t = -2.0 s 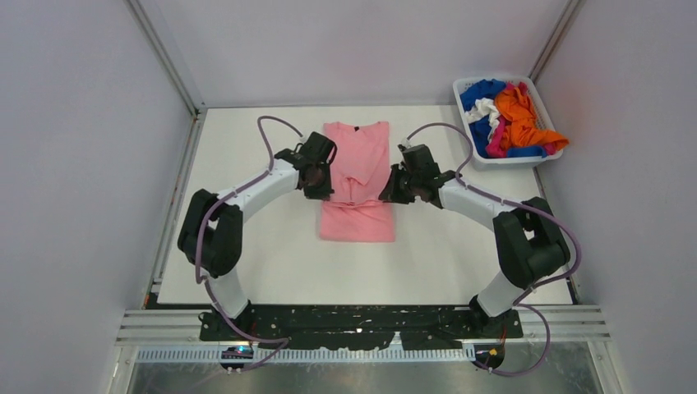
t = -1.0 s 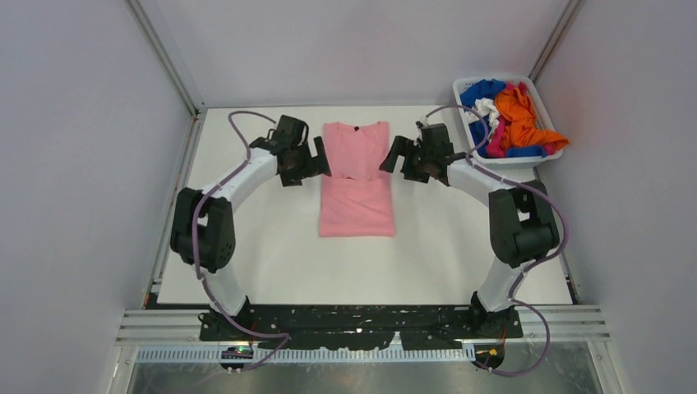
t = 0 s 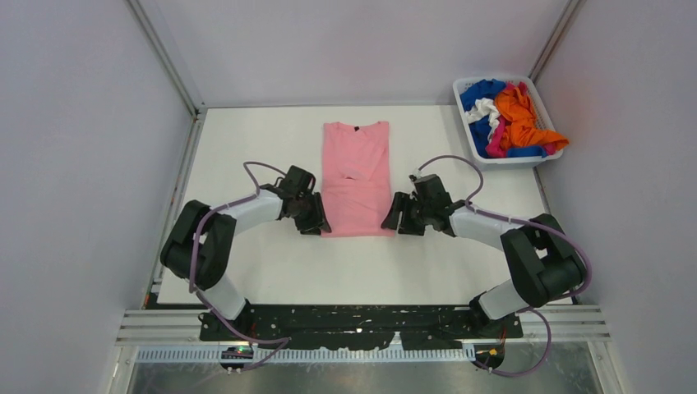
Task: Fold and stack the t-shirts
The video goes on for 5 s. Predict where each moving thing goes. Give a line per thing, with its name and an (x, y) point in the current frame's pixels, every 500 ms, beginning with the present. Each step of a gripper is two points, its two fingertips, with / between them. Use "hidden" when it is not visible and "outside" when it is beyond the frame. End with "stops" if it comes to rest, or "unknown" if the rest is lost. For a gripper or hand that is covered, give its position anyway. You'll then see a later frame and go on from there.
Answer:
pink t-shirt: (356, 180) (356, 180) (351, 218) (352, 223) (351, 212) (351, 207) (351, 204) stops
robot's left gripper: (322, 233)/(330, 230) (328, 233)/(328, 232) (318, 273)/(319, 273) (313, 266)/(314, 266) (311, 219)/(312, 219) (315, 189)/(315, 189) (317, 176)/(318, 176) (313, 176)/(327, 172) (314, 176)/(338, 165) (325, 174)/(348, 162) (317, 170)/(342, 157)
robot's right gripper: (381, 227)/(398, 231) (385, 232)/(388, 233) (389, 269)/(390, 269) (390, 266)/(391, 266) (391, 219)/(393, 219) (390, 188)/(391, 188) (386, 177)/(387, 177) (383, 169)/(393, 173) (372, 171)/(392, 177) (358, 169)/(376, 176) (363, 165)/(383, 171)

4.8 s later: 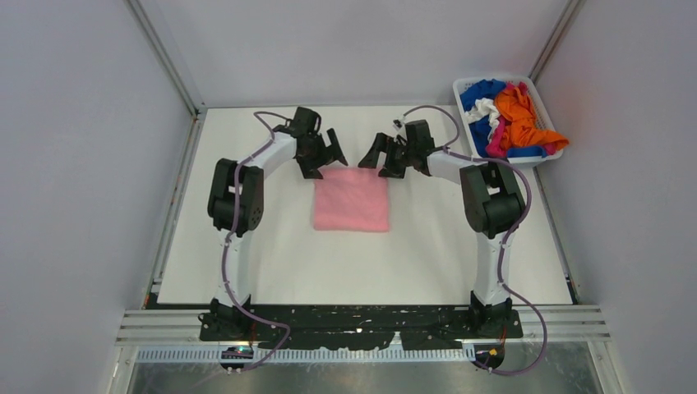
pink t-shirt: (352, 199) (352, 199) (352, 199) (351, 200) (348, 198) (333, 183) (296, 159) (245, 142) (237, 139) stops
robot's left gripper: (322, 176)/(346, 163) (321, 187)/(345, 177) (327, 223)/(349, 213) (312, 215)/(338, 206) (314, 207)/(325, 204) (307, 183)/(308, 183) (265, 149)/(265, 149) (219, 135)/(220, 134) (209, 127)/(218, 122) (211, 108)/(241, 96) (282, 219)/(313, 217)
robot's right gripper: (359, 166)/(378, 174) (359, 183)/(377, 186) (362, 220)/(380, 225) (371, 208)/(391, 211) (387, 212)/(411, 212) (395, 212)/(420, 210) (408, 212)/(436, 209) (415, 210)/(444, 208) (416, 209)/(446, 208) (419, 208)/(449, 209) (427, 209)/(456, 214)

